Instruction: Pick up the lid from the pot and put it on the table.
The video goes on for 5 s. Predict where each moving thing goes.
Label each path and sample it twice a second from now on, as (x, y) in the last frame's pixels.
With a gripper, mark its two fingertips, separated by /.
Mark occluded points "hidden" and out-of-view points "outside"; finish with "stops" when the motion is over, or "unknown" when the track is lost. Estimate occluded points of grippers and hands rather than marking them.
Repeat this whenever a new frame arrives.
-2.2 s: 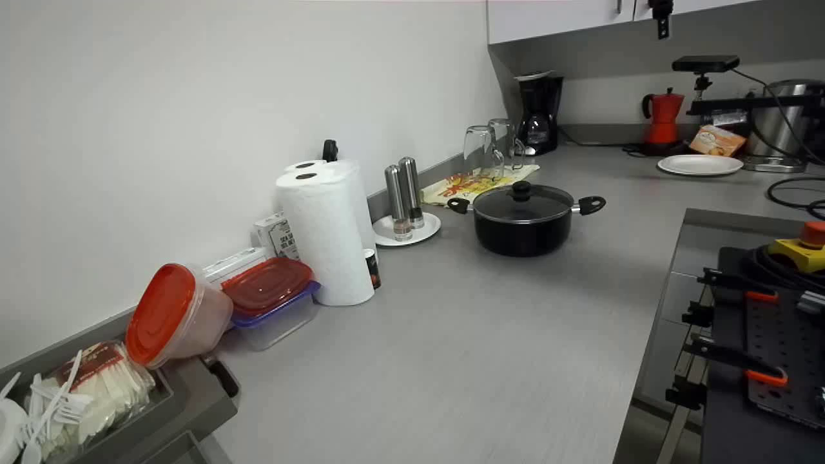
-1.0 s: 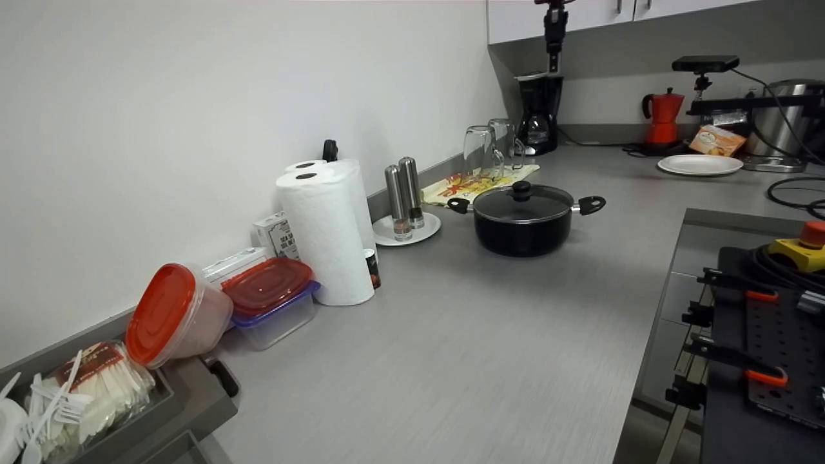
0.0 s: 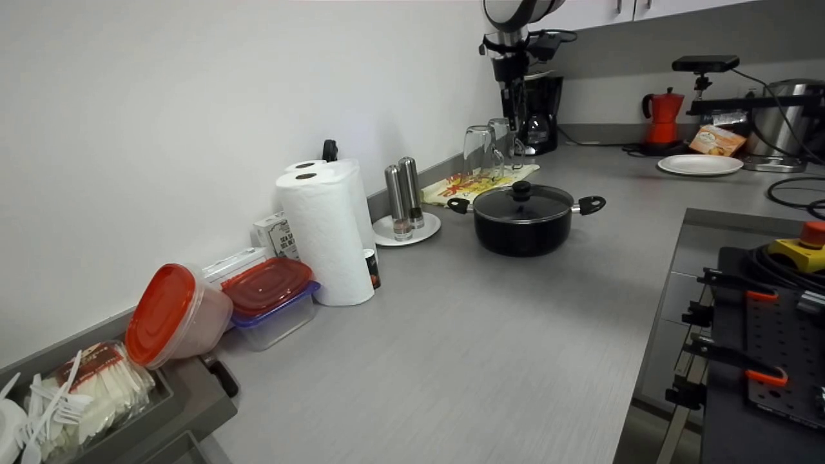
glass pot lid: (522, 201) (522, 201) (522, 201) (522, 201) (522, 201) (522, 201) (522, 201) (522, 201) (519, 197) (517, 193) (505, 177)
gripper: (523, 119)/(516, 132) (537, 135)/(529, 148) (536, 146)/(527, 158) (534, 157)/(525, 170) (532, 164)/(519, 177) (531, 170)/(517, 183) (528, 173)/(514, 187) (531, 178)/(517, 192) (531, 185)/(523, 194) (530, 185)/(522, 193) (514, 158)/(507, 165)

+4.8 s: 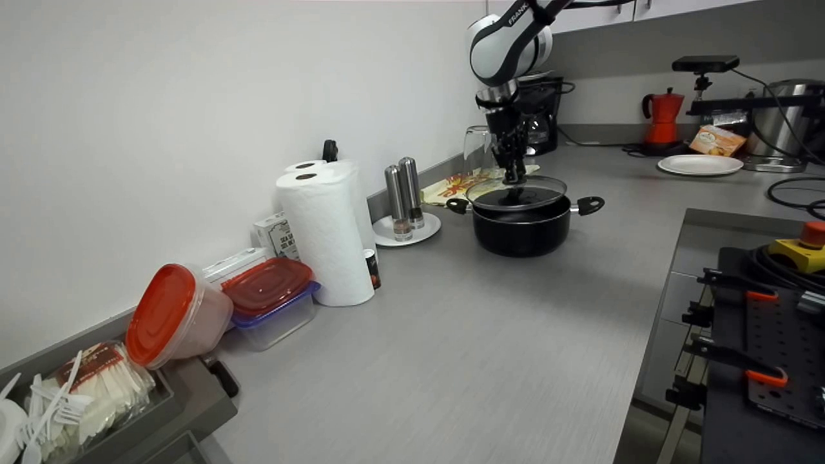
glass pot lid: (516, 191) (489, 157) (460, 163) (460, 203) (479, 253) (498, 303) (507, 330) (513, 350) stops
gripper: (523, 174)/(516, 182) (498, 134)/(492, 140) (465, 138)/(463, 143) (451, 188)/(454, 196) (476, 255)/(485, 270) (495, 283)/(507, 302) (501, 296)/(514, 315) (507, 315)/(519, 336) stops

